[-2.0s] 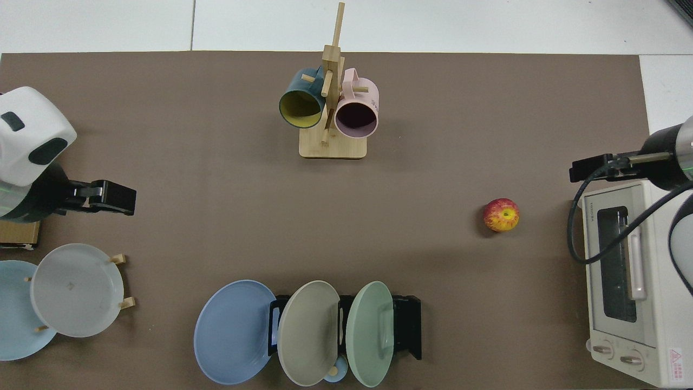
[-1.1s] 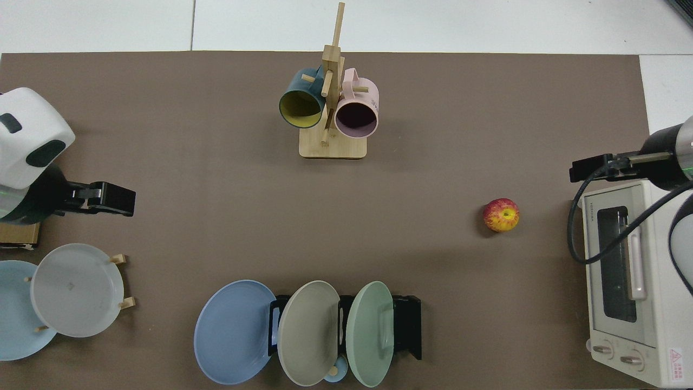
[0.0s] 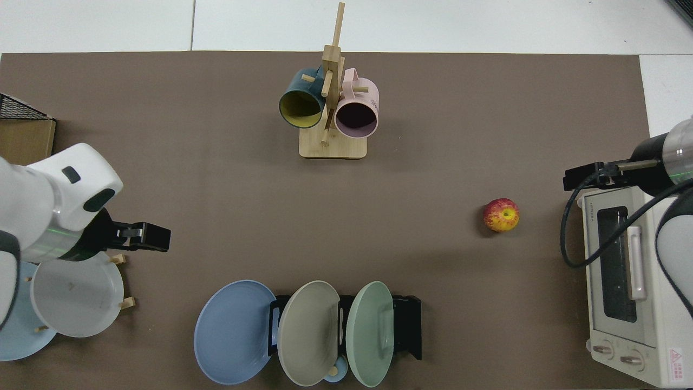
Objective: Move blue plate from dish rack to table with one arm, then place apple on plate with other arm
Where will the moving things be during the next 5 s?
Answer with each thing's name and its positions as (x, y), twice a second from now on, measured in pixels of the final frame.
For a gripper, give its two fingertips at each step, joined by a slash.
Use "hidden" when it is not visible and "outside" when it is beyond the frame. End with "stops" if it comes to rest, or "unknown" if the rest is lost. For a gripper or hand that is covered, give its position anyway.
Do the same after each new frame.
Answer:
blue plate: (236, 331) (236, 331) (236, 331) (241, 331) (244, 330) (220, 301) (247, 227) (315, 219) (329, 221) (322, 219) (323, 221)
red-yellow apple: (501, 215) (501, 215) (501, 215) (501, 215) (501, 215) (501, 215) (517, 206) (561, 206) (557, 209) (526, 212) (472, 213)
robot's left gripper: (178, 253)/(124, 253) (219, 287)/(172, 285) (231, 318)/(189, 315) (224, 318)/(217, 317) (212, 298)/(206, 297) (188, 250)/(181, 250) (236, 214)/(232, 215) (293, 209)/(288, 210) (306, 209)/(288, 210) (297, 206)/(261, 207) (213, 213)/(161, 208)
robot's right gripper: (620, 186)/(566, 188) (561, 201)/(514, 202) (536, 208)/(494, 208) (525, 210)/(485, 209) (520, 216)/(482, 215) (512, 220)/(484, 219) (539, 213)/(507, 211) (571, 216)/(535, 214) (569, 217)/(533, 215) (536, 217)/(500, 217) (472, 222)/(438, 221)

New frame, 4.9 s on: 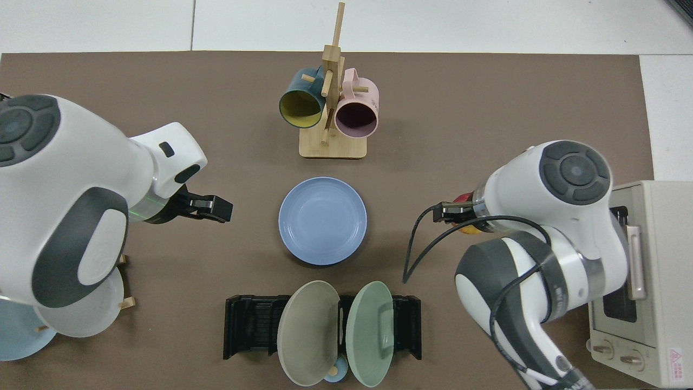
red-yellow apple: (472, 213) hidden hidden hidden hidden hidden (323, 235) stops
robot's left gripper: (228, 218)/(178, 212) (146, 208)/(88, 202) (130, 211)/(70, 205) (127, 209)/(65, 211) (118, 208)/(57, 212) (107, 209)/(46, 211) stops
robot's right gripper: (488, 219)/(454, 218) (413, 231)/(380, 226) (352, 240)/(321, 231) (333, 245)/(305, 236) (337, 246)/(310, 238) (341, 235)/(304, 222) (391, 192)/(347, 181) (513, 167)/(466, 164) (621, 178)/(569, 180) (602, 179)/(548, 184) (618, 164)/(563, 166)

